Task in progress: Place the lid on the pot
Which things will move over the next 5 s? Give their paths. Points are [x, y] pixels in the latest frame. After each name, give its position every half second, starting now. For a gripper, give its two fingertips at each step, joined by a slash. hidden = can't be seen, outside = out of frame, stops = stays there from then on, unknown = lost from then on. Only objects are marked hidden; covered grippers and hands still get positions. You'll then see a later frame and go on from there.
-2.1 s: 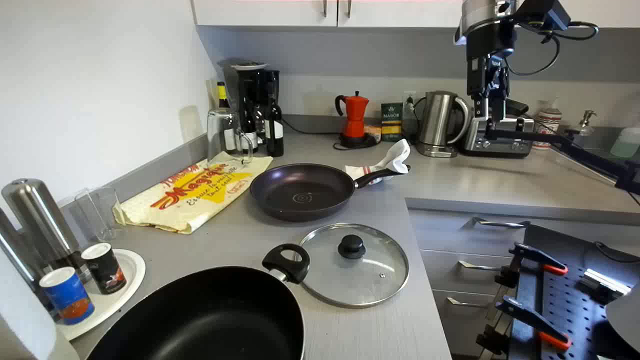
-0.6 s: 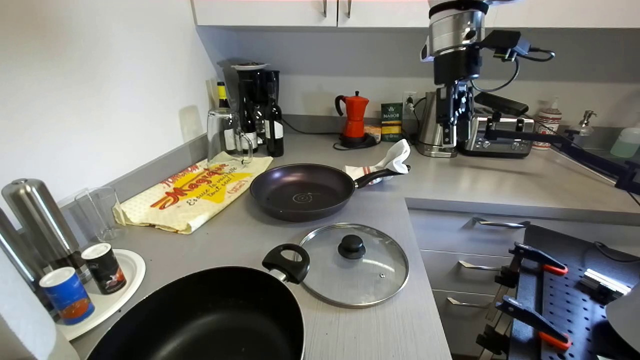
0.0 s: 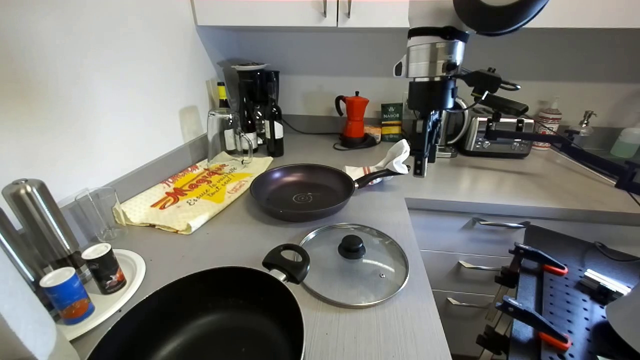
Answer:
glass lid with black knob: [353, 264] [353, 264] [353, 264] [353, 264] [353, 264] [353, 264] [353, 264] [352, 261] [353, 261] [361, 261] [368, 252]
gripper: [429, 162]/[418, 177] [402, 180]/[394, 199] [382, 201]/[376, 224] [361, 213]/[354, 237] [352, 226]/[344, 250] [352, 230]/[343, 253] [353, 231]/[345, 253] [349, 237]/[344, 250] [349, 238]/[345, 250] [356, 237]/[353, 250] [363, 226]/[360, 241]

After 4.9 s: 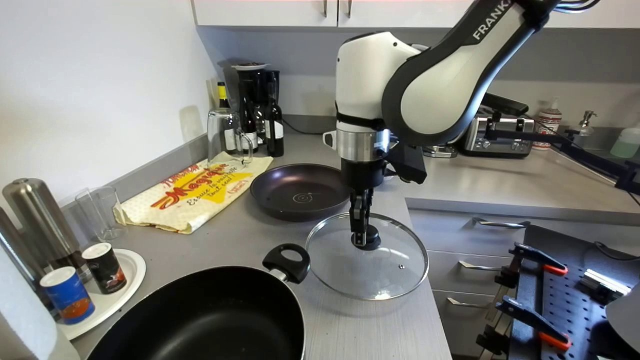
glass lid with black knob: [367, 255] [373, 244] [369, 238] [358, 240] [329, 254] [301, 268] [274, 284] [250, 299] [224, 306] [206, 313] [200, 323]
gripper: [361, 229]/[358, 243] [366, 217]/[364, 232] [364, 206]/[363, 223] [355, 204]/[354, 221] [330, 209]/[330, 229] [297, 224]/[296, 247] [267, 242]/[266, 269] [244, 259]/[241, 290] [221, 266]/[217, 299] [200, 268]/[194, 301] [199, 281]/[191, 315]

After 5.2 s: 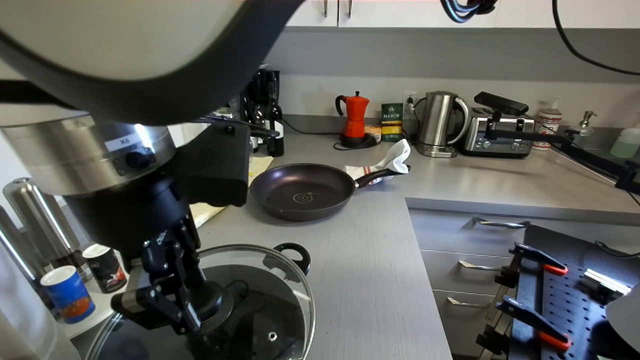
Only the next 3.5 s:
glass lid with black knob: [198, 327] [197, 340] [192, 344] [189, 344] stops
gripper: [198, 289]/[191, 324] [196, 305]/[188, 342] [190, 310]/[181, 347] [187, 311]/[179, 348] [181, 308]/[172, 345] [185, 308]/[176, 342] [185, 309]/[176, 348] [186, 293]/[170, 359]

